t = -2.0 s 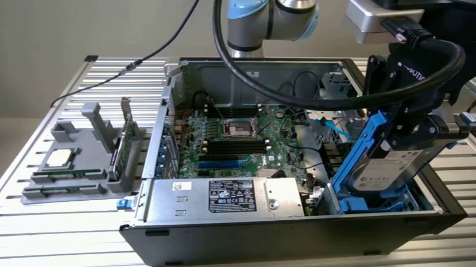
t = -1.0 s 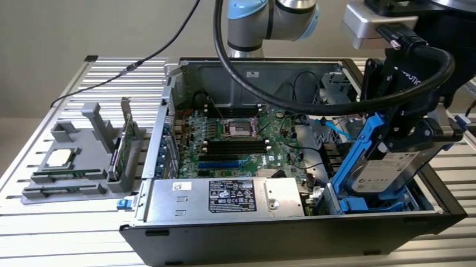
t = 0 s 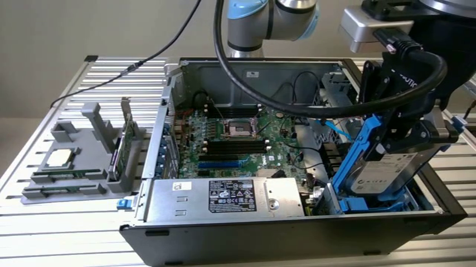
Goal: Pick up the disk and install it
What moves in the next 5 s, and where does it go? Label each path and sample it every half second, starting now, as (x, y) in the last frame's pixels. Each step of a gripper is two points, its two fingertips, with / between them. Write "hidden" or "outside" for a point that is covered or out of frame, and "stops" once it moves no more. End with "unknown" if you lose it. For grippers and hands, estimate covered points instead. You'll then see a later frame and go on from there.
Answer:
hard disk in blue caddy: (389, 157) (389, 157) (389, 158) (389, 158) (389, 158) (389, 158) (389, 158) (389, 158) (372, 179) (355, 201) (355, 201)
gripper: (363, 143)/(370, 156) (362, 143)/(370, 157) (363, 144)/(370, 157) (363, 144)/(371, 158) (363, 144)/(371, 158) (363, 144)/(371, 158) (363, 144)/(371, 158) (363, 144)/(371, 158) (363, 144)/(371, 158) (358, 126)/(385, 170) (357, 122)/(387, 171)

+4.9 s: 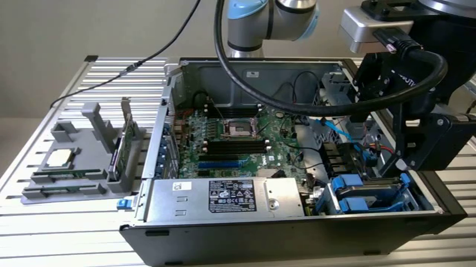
gripper: (357, 122)/(387, 171) (358, 127)/(383, 169) (359, 133)/(379, 166) (361, 141)/(373, 161) (363, 146)/(369, 158) (360, 150)/(367, 162) (358, 154)/(364, 166) (355, 159)/(361, 169) (354, 165)/(357, 171) (352, 168)/(355, 174) (350, 172)/(353, 178)

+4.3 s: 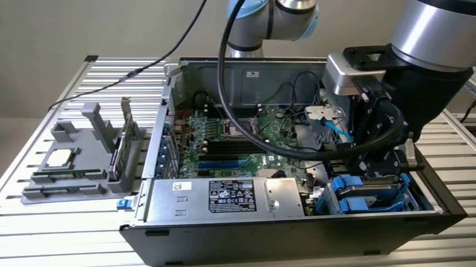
gripper: (353, 167)/(356, 173) (351, 170)/(354, 176) (349, 173)/(352, 179) (349, 174)/(352, 179) (348, 175)/(351, 181) (348, 175)/(351, 181) (347, 176)/(350, 182) (346, 177)/(349, 183) (346, 178)/(348, 184) stops

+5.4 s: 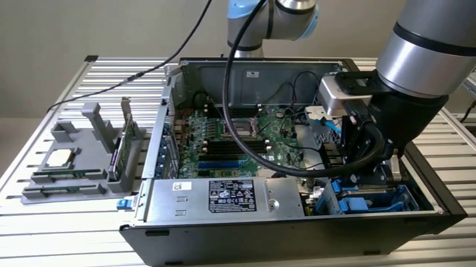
gripper: (343, 181)/(346, 187) (344, 181)/(346, 187) (344, 181)/(347, 187) (345, 179)/(348, 185) (351, 171)/(354, 177) (358, 169)/(361, 175) (369, 169)/(372, 174) (379, 168)/(383, 174) (387, 168)/(391, 174) (388, 169)/(392, 175) (385, 173)/(389, 179)

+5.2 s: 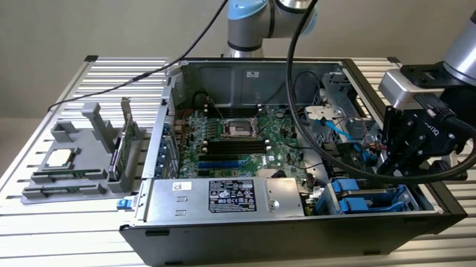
gripper: (384, 174)/(388, 180) (382, 178)/(386, 183) (380, 180)/(384, 186) (379, 181)/(383, 187) (383, 176)/(387, 182) (388, 170)/(392, 176) (381, 170)/(385, 176) (375, 168)/(379, 174) (377, 161)/(381, 167) (383, 152)/(387, 158) (381, 145)/(385, 151)

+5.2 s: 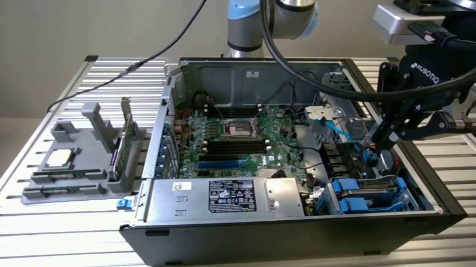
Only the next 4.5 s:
gripper: (378, 141)/(382, 146) (372, 130)/(376, 135) (371, 127)/(374, 132) (371, 127)/(374, 132) (371, 127)/(374, 132) (371, 127)/(374, 132) (371, 127)/(374, 132) (369, 123)/(377, 135) (369, 122)/(380, 136) (373, 121)/(383, 135)

